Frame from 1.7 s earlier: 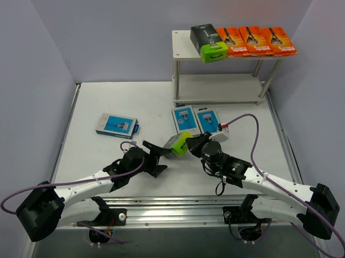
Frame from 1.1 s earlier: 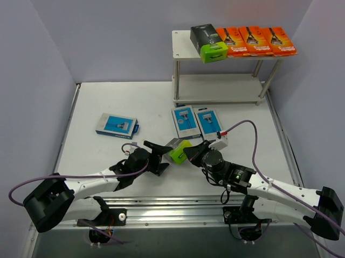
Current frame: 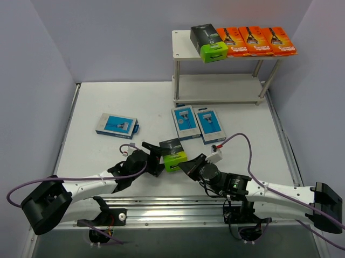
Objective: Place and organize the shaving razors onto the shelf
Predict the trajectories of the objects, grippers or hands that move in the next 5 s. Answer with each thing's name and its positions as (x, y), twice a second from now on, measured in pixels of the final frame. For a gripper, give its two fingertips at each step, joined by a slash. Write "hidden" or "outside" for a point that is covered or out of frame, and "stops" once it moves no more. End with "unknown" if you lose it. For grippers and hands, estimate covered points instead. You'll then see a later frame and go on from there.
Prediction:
black and green razor box: (173, 155) (171, 156) (170, 155) (155, 149) (144, 106) (145, 66) (170, 42) (180, 38) (181, 39) (183, 35) (183, 36)
robot's left gripper: (166, 164)/(170, 149) (165, 165)/(168, 151) (163, 165)/(165, 156) (147, 158)/(150, 150) (134, 115)/(139, 109) (134, 78)/(139, 71) (158, 49)/(161, 42) (173, 51)/(175, 42) (170, 52)/(172, 43) (174, 45)/(176, 36) (174, 47)/(176, 38)
robot's right gripper: (178, 164)/(179, 165) (176, 167)/(177, 168) (173, 167)/(176, 170) (178, 164)/(183, 168) (185, 157)/(191, 161) (187, 161)/(194, 165) (192, 156)/(200, 160) (192, 159)/(199, 163) (192, 160)/(199, 163) (194, 159)/(201, 164) (195, 159)/(202, 163)

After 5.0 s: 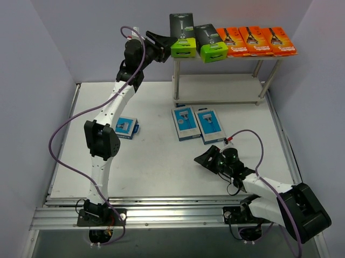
black and green razor box: (183, 36) (182, 38) (181, 39) (181, 40) (180, 41) (179, 42) (179, 42) (179, 42) (179, 42) (179, 42) (183, 42)
robot's left gripper: (174, 47)/(176, 38) (174, 48)/(175, 39) (173, 51)/(175, 42) (173, 51)/(175, 41) (170, 50)/(176, 36) (166, 52)/(173, 39) (161, 53)/(171, 43) (160, 45)/(171, 37) (162, 36)/(172, 30) (165, 41)/(175, 34) (170, 42)/(180, 36)
robot's right gripper: (195, 159)/(202, 163) (196, 158)/(203, 163) (197, 158)/(203, 163) (197, 157)/(204, 162) (197, 156)/(204, 161) (198, 156)/(205, 161) (198, 156)/(205, 161) (198, 155)/(206, 160) (198, 153)/(205, 158) stops

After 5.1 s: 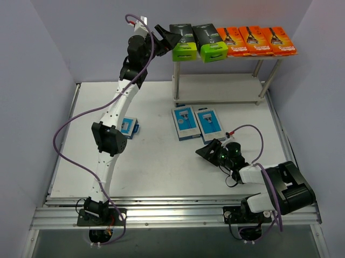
robot's left gripper: (170, 42)/(180, 36) (170, 40)/(180, 35) (172, 40)/(183, 35) (173, 40)/(183, 35) (173, 40)/(183, 35) (173, 40)/(183, 35) (174, 40)/(183, 35) (169, 41)/(178, 36) (158, 34)/(167, 29) (135, 58)/(147, 56) (128, 103)/(143, 104)
robot's right gripper: (197, 152)/(204, 156) (197, 152)/(204, 156) (197, 151)/(204, 156) (197, 151)/(203, 156) (197, 151)/(203, 155) (196, 150)/(203, 155) (196, 150)/(203, 154) (196, 149)/(203, 153) (200, 147)/(209, 151) (209, 104)/(211, 104) (213, 81)/(215, 81)

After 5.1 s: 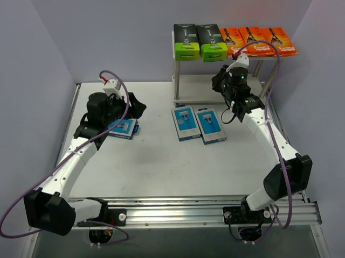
robot's left gripper: (130, 105)/(145, 105) (133, 109)/(150, 112) (132, 110)/(149, 114) (131, 110)/(149, 114) (131, 110)/(148, 114) (130, 110)/(147, 113) (122, 110)/(140, 111) (120, 111)/(139, 112) (122, 117)/(140, 118) (120, 117)/(138, 118) (116, 117)/(134, 116)
robot's right gripper: (213, 78)/(214, 79) (209, 66)/(211, 66) (205, 62)/(206, 62) (205, 62)/(206, 62) (204, 62)/(205, 63) (203, 69)/(206, 70) (200, 116)/(210, 118) (207, 135)/(218, 139) (210, 144)/(218, 151) (228, 127)/(236, 136) (220, 127)/(227, 132)

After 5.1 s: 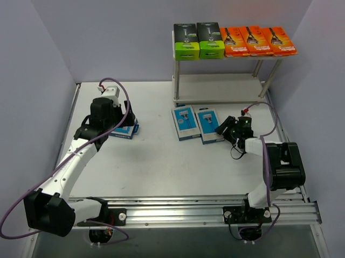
blue razor box: (210, 126) (203, 130) (203, 130) (203, 130) (200, 133) (195, 141) (194, 141) stops
blue razor box with round sticker: (186, 123) (178, 123) stops
robot's right gripper: (216, 130)/(224, 135) (190, 138)/(199, 140) (217, 128)/(226, 133) (222, 123)/(231, 128) (213, 121)/(222, 125) (208, 136)/(217, 139) (217, 138)/(225, 142) (214, 136)/(221, 140) (212, 133)/(219, 137) (211, 133)/(215, 135) (212, 138)/(214, 139)

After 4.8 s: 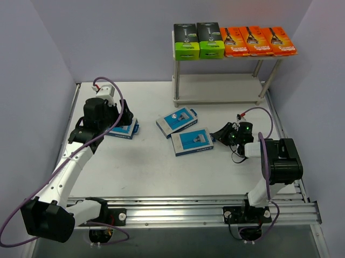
blue razor box: (192, 142) (192, 142) (193, 140) (198, 142) (199, 149) (200, 155) (199, 162) (197, 166) (194, 167) (192, 167) (190, 167)
robot's left gripper: (115, 115)/(132, 115) (115, 115)/(132, 115) (116, 115)/(133, 114) (121, 116)/(137, 115) (147, 137)/(159, 133) (165, 152)/(175, 148) (171, 162)/(180, 159) (173, 162)/(181, 160) (173, 161)/(181, 159) (173, 160)/(181, 158) (161, 145)/(171, 142)
robot's right gripper: (212, 135)/(214, 137) (213, 138)/(214, 139) (216, 133)/(217, 134) (218, 134)/(219, 135) (219, 140)/(220, 141) (217, 144)/(219, 145) (215, 152)/(217, 152) (213, 155)/(215, 155) (210, 159)/(212, 159) stops

